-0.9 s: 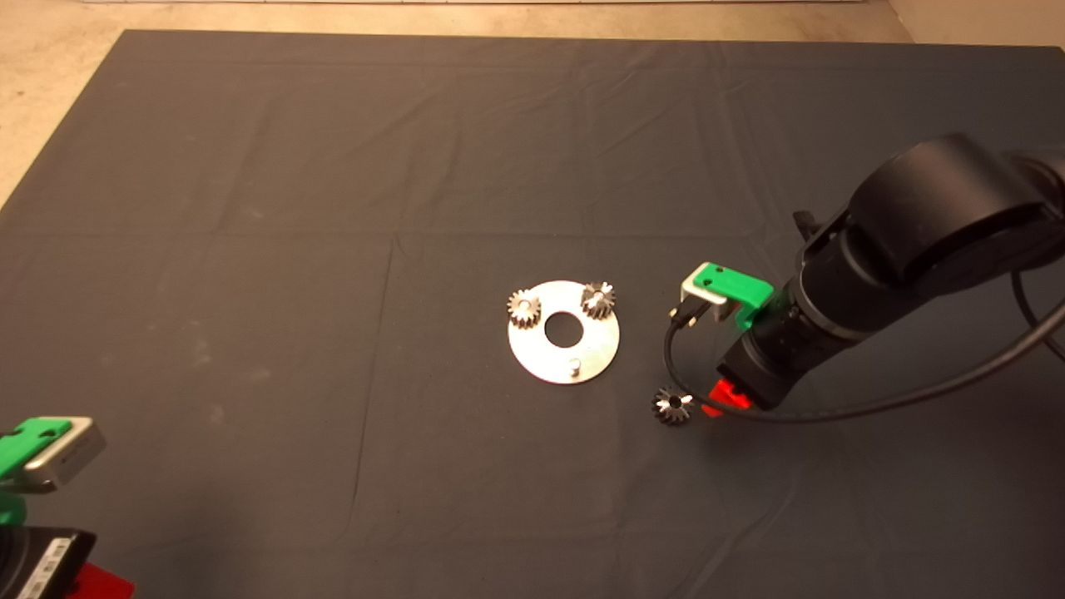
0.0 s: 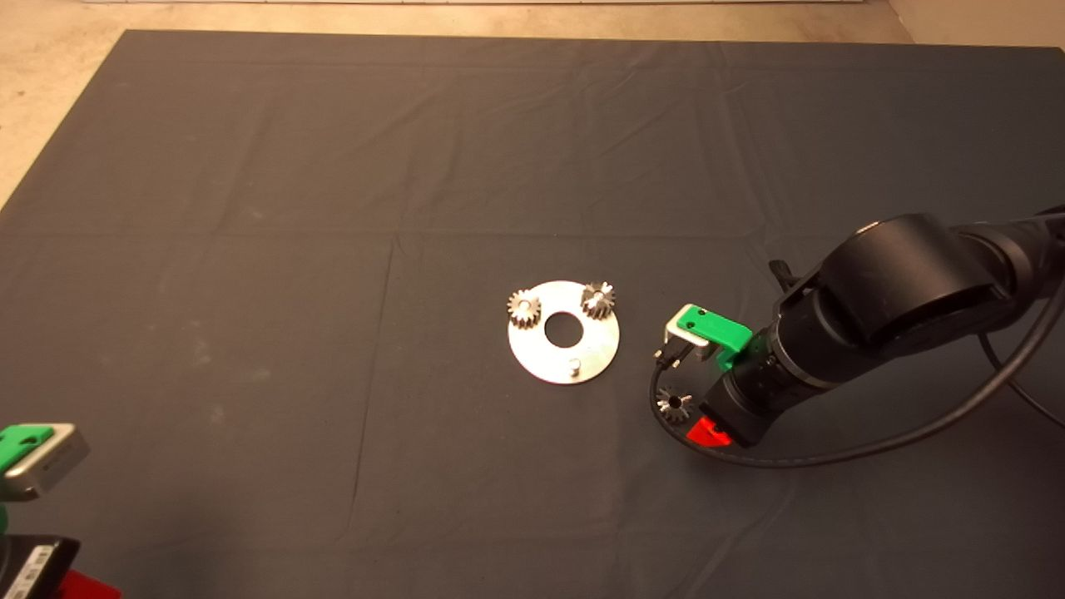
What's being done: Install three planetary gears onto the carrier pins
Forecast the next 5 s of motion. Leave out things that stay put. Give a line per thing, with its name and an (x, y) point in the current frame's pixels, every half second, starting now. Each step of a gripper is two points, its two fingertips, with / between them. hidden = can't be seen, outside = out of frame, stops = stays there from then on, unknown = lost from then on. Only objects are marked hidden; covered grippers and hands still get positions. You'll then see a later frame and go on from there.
robot's right gripper: (695, 438)/(732, 393) (685, 441)/(719, 394) (684, 447)/(715, 398) (685, 445)/(712, 394) (687, 444)/(712, 392) (689, 437)/(712, 385) (689, 435)/(711, 384) (671, 436)/(694, 385) (658, 430)/(678, 385) (657, 430)/(677, 389) (663, 423)/(680, 390)

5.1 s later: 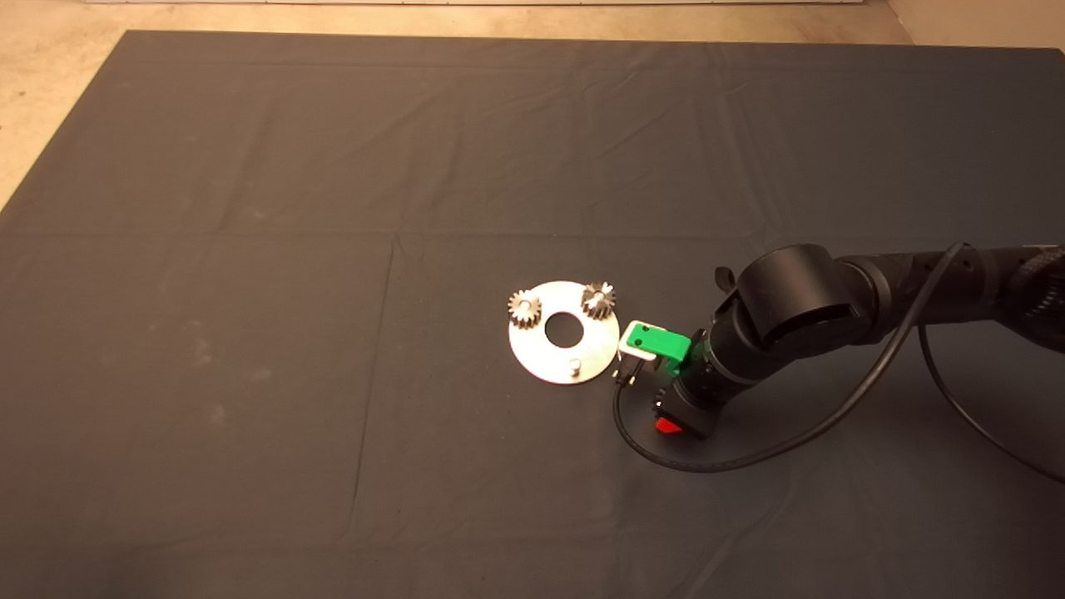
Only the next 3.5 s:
small metal gear: (672, 404) (672, 403) (671, 400) (663, 389) (651, 371) (631, 362) (605, 359) (592, 356)
robot's right gripper: (664, 422)/(680, 390) (666, 419)/(679, 392) (667, 417)/(679, 392) (661, 402)/(673, 378) (655, 381)/(667, 357) (623, 379)/(635, 354) (603, 376)/(614, 350) (580, 371)/(592, 345)

